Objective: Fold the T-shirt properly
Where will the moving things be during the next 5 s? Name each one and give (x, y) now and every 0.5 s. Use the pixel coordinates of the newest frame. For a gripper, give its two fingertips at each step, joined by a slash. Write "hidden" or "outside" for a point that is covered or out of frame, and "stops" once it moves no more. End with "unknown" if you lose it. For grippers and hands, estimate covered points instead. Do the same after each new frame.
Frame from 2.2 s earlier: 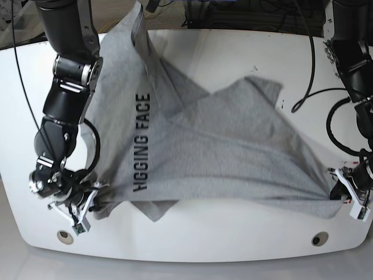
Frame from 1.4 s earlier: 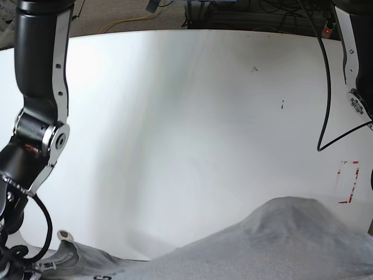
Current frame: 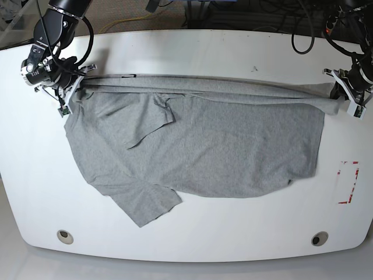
grey T-shirt: (189, 140) (189, 142) (187, 140) (181, 139) (181, 139) (181, 139) (183, 139) (186, 140) (188, 139) (189, 138) (186, 133)
robot's left gripper: (335, 106)/(335, 105) (329, 123)/(324, 121) (350, 143)/(329, 139) (322, 127)/(302, 119) (303, 123)/(282, 112) (303, 113)/(282, 102) (311, 111)/(290, 101) (314, 111)/(293, 101) (314, 111)/(293, 101) (331, 116)/(311, 108) (328, 103)/(309, 97)
robot's right gripper: (78, 88)/(77, 88) (78, 94)/(77, 95) (75, 97)/(74, 97) (65, 103)/(38, 102) (66, 99)/(38, 98) (75, 87)/(51, 84) (56, 90)/(31, 88) (54, 92)/(26, 92) (88, 98)/(60, 98) (94, 103)/(66, 106) (85, 90)/(59, 89)

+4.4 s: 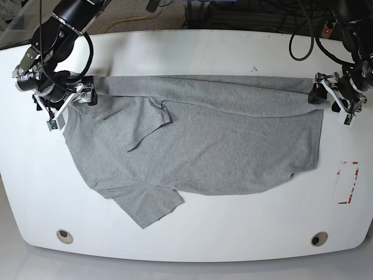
grey T-shirt: (189, 139) (187, 134) (184, 128) (183, 122) (187, 117) stops
robot's left gripper: (329, 112)/(309, 105) (327, 102)/(307, 96) (319, 102)/(311, 99) (321, 83)/(312, 79) (326, 79)/(314, 73) (327, 108)/(315, 100) (323, 131)/(303, 117) (330, 134)/(311, 124) (346, 143)/(321, 140) (336, 155)/(313, 160) (319, 152)/(297, 156)
robot's right gripper: (92, 103)/(64, 105) (82, 95)/(54, 95) (77, 92)/(72, 92) (69, 71)/(63, 71) (70, 79)/(46, 81) (96, 108)/(71, 112) (87, 160)/(65, 159) (92, 173)/(73, 168) (105, 173)/(89, 169) (100, 169)/(97, 168) (100, 169)/(97, 169)

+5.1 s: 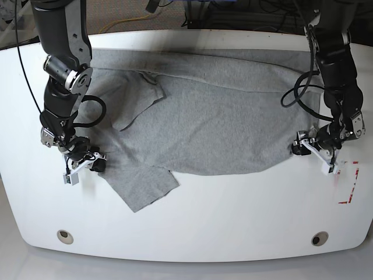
grey T-shirt: (188, 116) (189, 119) (189, 116) (189, 108) (189, 100) (189, 92) stops
robot's left gripper: (313, 152)/(296, 154) (304, 156)/(303, 156) (308, 173)/(307, 172) (313, 155)/(312, 155) (317, 144)/(316, 143) (315, 129)/(309, 127) (321, 148)/(297, 140) (320, 126)/(297, 119) (318, 119)/(295, 112) (318, 115)/(296, 109) (318, 115)/(296, 110)
robot's right gripper: (101, 170)/(97, 169) (97, 173)/(96, 172) (72, 174)/(71, 174) (51, 137)/(50, 137) (65, 97)/(64, 97) (76, 72)/(63, 75) (89, 90)/(70, 92) (99, 116)/(77, 117) (121, 124)/(101, 127) (101, 127)/(100, 128) (93, 95)/(92, 95)

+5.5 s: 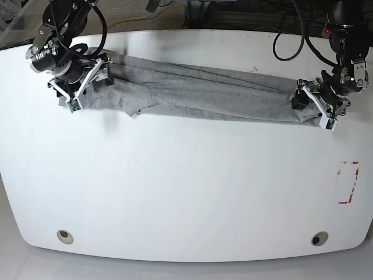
grey T-shirt: (188, 90) (189, 106) (191, 117) (194, 118) (185, 119) (176, 121) (169, 122) (169, 123) (168, 123) (168, 120) (170, 116)
robot's left gripper: (318, 116)/(296, 110) (320, 115)/(299, 112) (345, 124)/(325, 129) (339, 100)/(321, 108) (324, 103)/(315, 107) (304, 115)/(301, 114) (250, 126)/(246, 124) (230, 123)/(222, 117) (196, 131)/(177, 111) (233, 150)/(212, 132) (269, 132)/(261, 130)
robot's right gripper: (106, 83)/(82, 90) (124, 98)/(105, 102) (125, 117)/(107, 120) (129, 117)/(111, 121) (130, 117)/(111, 121) (131, 116)/(112, 120) (131, 116)/(112, 120) (131, 116)/(112, 120) (131, 116)/(113, 120) (131, 115)/(112, 119) (88, 136)/(69, 135)

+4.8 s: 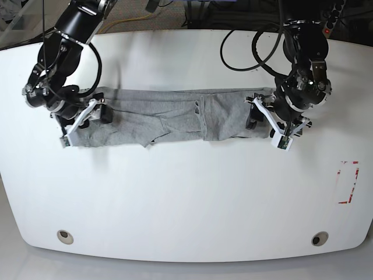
grey T-shirt: (169, 116) (172, 116) (170, 116) (159, 119) (149, 124) (161, 122) (156, 119) stops
robot's left gripper: (271, 139)/(250, 132) (264, 121)/(260, 121) (263, 120)/(258, 119) (240, 125)/(235, 124) (187, 121)/(183, 120) (181, 119)/(177, 117) (188, 130)/(183, 128) (268, 132)/(263, 130) (272, 132)/(267, 130) (237, 145)/(232, 141) (173, 128)/(169, 124)
robot's right gripper: (110, 123)/(91, 126) (81, 131)/(65, 127) (104, 125)/(91, 122) (87, 123)/(85, 123) (121, 138)/(119, 139) (152, 129)/(143, 133) (176, 125)/(154, 139) (165, 112)/(142, 125) (217, 108)/(200, 121) (169, 133)/(149, 144) (118, 145)/(104, 150)

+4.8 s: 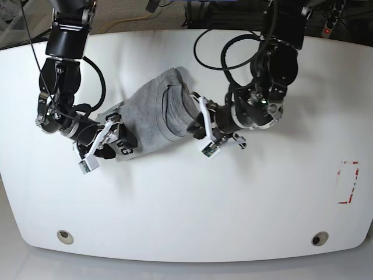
grey T-shirt: (153, 117) (157, 120) (157, 121) (165, 122) (201, 119) (229, 123) (234, 125) (248, 130) (290, 133) (342, 120) (367, 106)
robot's left gripper: (197, 140)/(193, 136) (190, 134)/(186, 130) (212, 148)/(209, 143) (240, 138)/(235, 135) (249, 139)/(244, 138) (249, 152)/(240, 152) (237, 141)/(218, 148) (243, 129)/(224, 132) (302, 141)/(278, 136) (356, 125)/(336, 117) outside
robot's right gripper: (136, 149)/(118, 157) (125, 140)/(114, 143) (118, 160)/(106, 165) (109, 140)/(97, 145) (165, 91)/(153, 99) (194, 91)/(183, 102) (166, 107)/(153, 115) (148, 114)/(134, 121) (148, 111)/(134, 117) (146, 113)/(132, 120) (147, 115)/(134, 121)

